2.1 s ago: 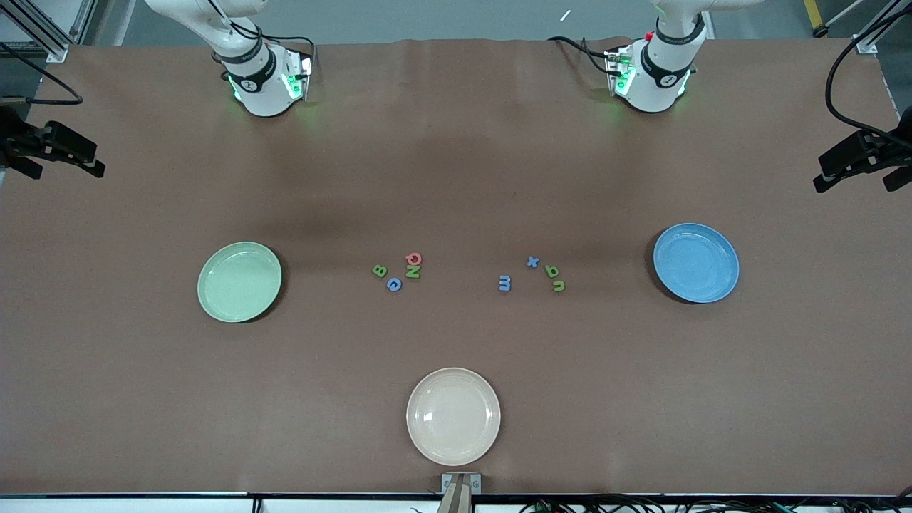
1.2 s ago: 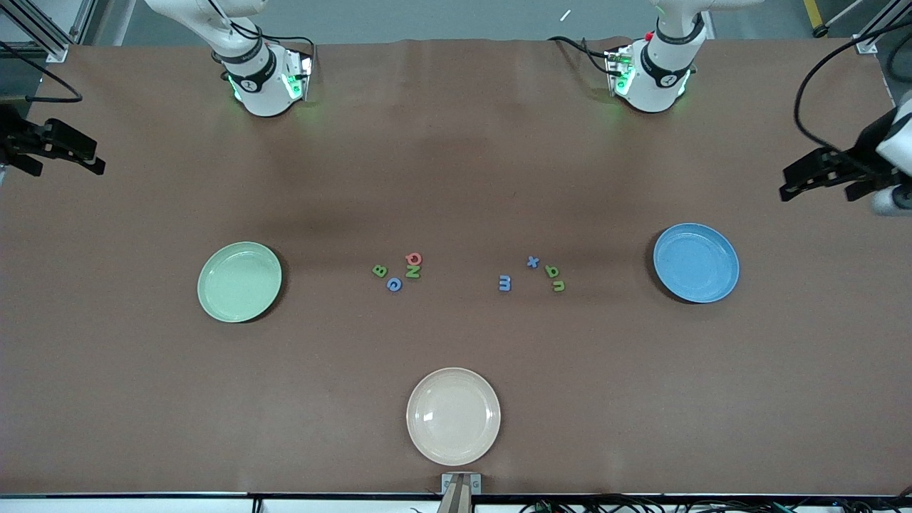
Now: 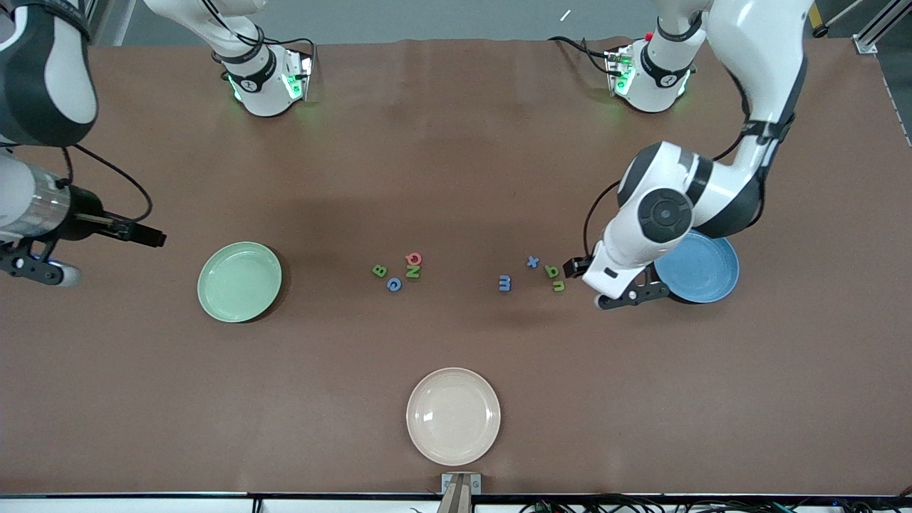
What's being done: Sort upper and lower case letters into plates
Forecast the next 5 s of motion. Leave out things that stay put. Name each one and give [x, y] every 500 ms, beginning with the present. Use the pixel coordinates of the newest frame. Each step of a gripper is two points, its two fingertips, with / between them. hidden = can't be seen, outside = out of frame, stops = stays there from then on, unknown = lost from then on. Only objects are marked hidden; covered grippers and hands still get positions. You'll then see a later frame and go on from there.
robot's left gripper: [575, 274]/[616, 265] [551, 295]/[587, 286] [547, 298]/[579, 289] [548, 295]/[570, 289] [550, 293]/[563, 290] [559, 293]/[569, 291] [619, 285]/[631, 283] [674, 263]/[686, 263] [691, 254]/[702, 255] [677, 248]/[688, 250] [676, 249]/[693, 252]
robot's right gripper: [115, 226]/[162, 240] [177, 227]/[215, 250] [278, 233]/[308, 261] [329, 251]/[356, 276] [346, 252]/[375, 271] [367, 254]/[392, 269] [366, 258]/[390, 272] [368, 260]/[388, 272] [368, 263]/[384, 272] [357, 263]/[368, 270] [304, 268]/[315, 275]

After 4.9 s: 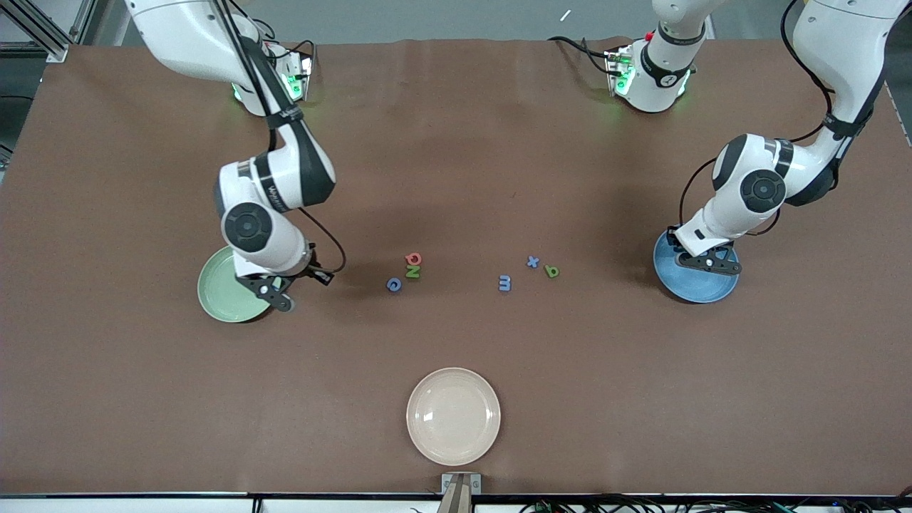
robot's left gripper: [676, 249]/[691, 251] [663, 249]/[703, 256] [598, 259]/[637, 253] [553, 271]/[588, 260] [540, 277]/[573, 264] [539, 277]/[567, 266] [545, 275]/[558, 270] [552, 278]/[561, 274] [610, 279]/[621, 276] [681, 262]/[692, 262] [699, 257]/[710, 257]
robot's right gripper: [311, 267]/[323, 274] [263, 273]/[274, 280] [250, 273]/[261, 279] [256, 270]/[267, 276] [246, 263]/[270, 277] [250, 255]/[279, 278] [332, 264]/[355, 291] [367, 279]/[386, 308] [381, 278]/[398, 305] [390, 277]/[404, 297] [392, 278]/[403, 293]

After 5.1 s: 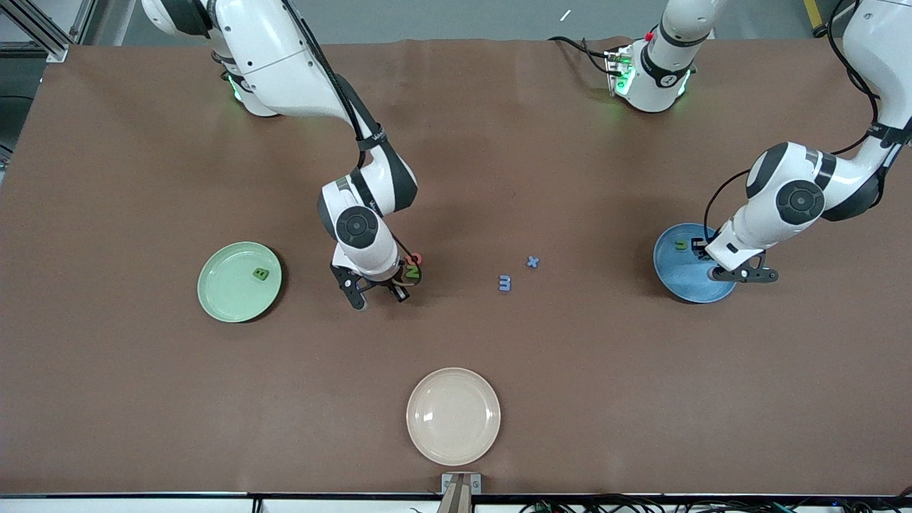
robot's left gripper: [701, 256]/[712, 257] [698, 255]/[709, 255] [697, 254]/[708, 255] [693, 255]/[710, 257] [657, 257]/[697, 262] [577, 254]/[616, 255] [529, 251]/[567, 256] [522, 254]/[556, 265] [521, 258]/[550, 267] [520, 261]/[542, 269] [527, 267]/[536, 269]
robot's right gripper: [393, 279]/[401, 292] [374, 281]/[382, 292] [290, 273]/[300, 281] [239, 258]/[250, 265] [229, 263]/[239, 269] [233, 263]/[244, 269] [220, 252]/[250, 268] [277, 247]/[308, 267] [352, 258]/[387, 268] [385, 272]/[420, 280] [397, 267]/[426, 274]

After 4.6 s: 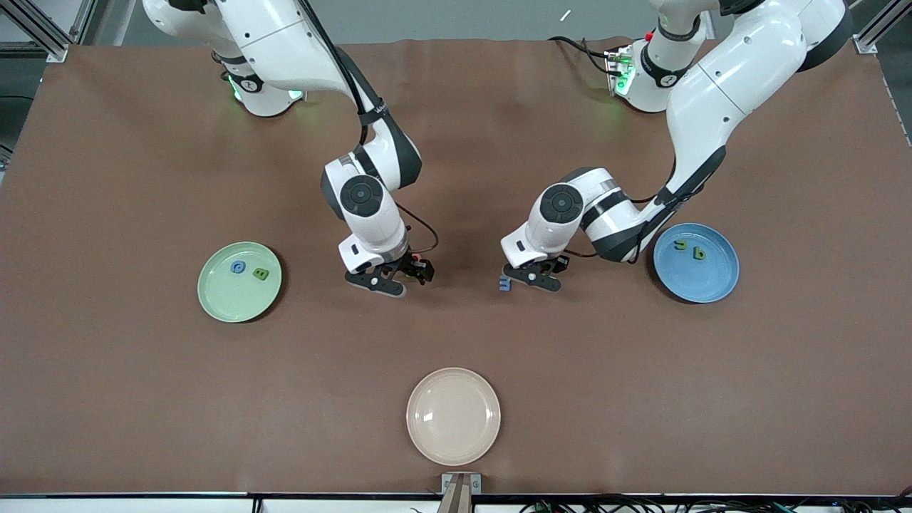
green letter N: hidden [413, 272] [413, 272] [412, 272] [404, 275] [342, 291] [257, 281] [226, 282] stops
robot's left gripper: [521, 263]/[541, 269] [527, 267]/[536, 270] [553, 282]/[562, 285] [623, 280]/[633, 284] [687, 272]/[697, 277] [707, 269]/[717, 274] [706, 270]/[715, 274] [704, 271]/[714, 277] [690, 266]/[725, 283] [612, 270]/[653, 278] [542, 278]/[581, 275]
robot's right gripper: [389, 271]/[423, 280] [397, 266]/[425, 273] [396, 265]/[421, 271] [398, 266]/[419, 272] [400, 270]/[413, 274] [335, 292]/[348, 296] [259, 276]/[273, 279] [225, 277]/[238, 279] [221, 285]/[233, 287] [218, 288]/[231, 291] [211, 279]/[244, 286]

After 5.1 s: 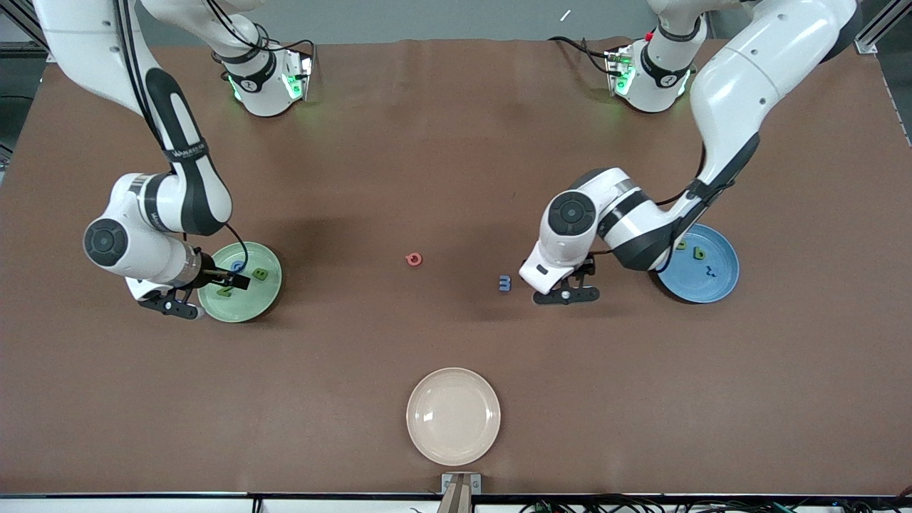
robot's left gripper: [535, 279]/[574, 276] [503, 284]/[541, 280] [493, 285]/[528, 282] [498, 286]/[523, 284] [498, 285]/[518, 284] [503, 286]/[514, 286] [546, 288]/[557, 289] [619, 279]/[630, 281] [674, 275]/[685, 278] [684, 272]/[695, 275] [684, 273]/[695, 277]
robot's right gripper: [211, 276]/[246, 285] [305, 263]/[337, 282] [382, 250]/[409, 271] [394, 249]/[413, 276] [401, 248]/[416, 271] [413, 244]/[425, 264] [411, 246]/[423, 265] [415, 254]/[421, 264] [376, 271]/[384, 281] [298, 272]/[308, 280] [251, 269]/[261, 276]

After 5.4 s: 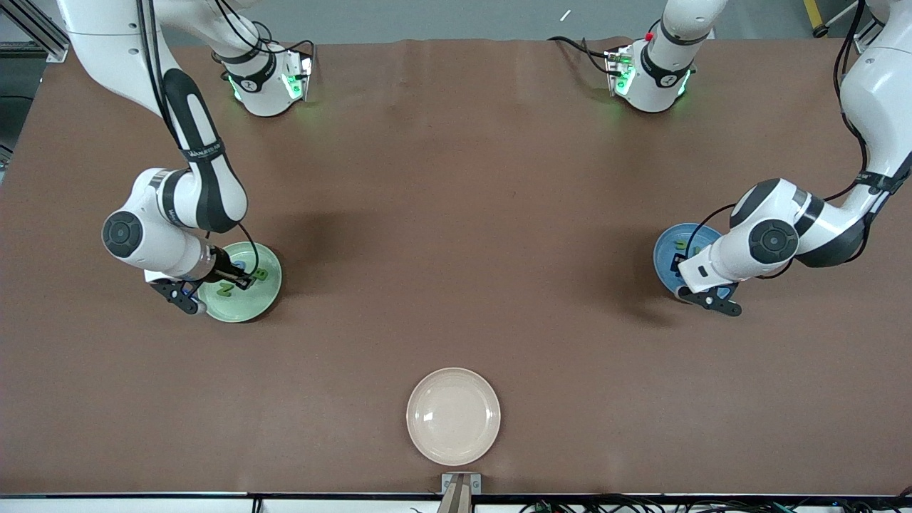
robot's left gripper: [680, 274]/[700, 280] [675, 275]/[713, 287] [678, 273]/[717, 284] [660, 266]/[699, 279] [633, 271]/[673, 280] [660, 277]/[701, 285] [730, 253]/[777, 262] [763, 244]/[815, 246] [781, 227]/[837, 226] [794, 201]/[853, 200] [779, 187]/[838, 187]
robot's right gripper: [242, 273]/[253, 280] [240, 278]/[250, 285] [243, 280]/[254, 287] [235, 269]/[264, 286] [219, 254]/[255, 265] [183, 219]/[227, 221] [94, 206]/[147, 205] [68, 228]/[120, 230] [60, 222]/[112, 224] [48, 193]/[101, 194] [44, 195]/[100, 196]

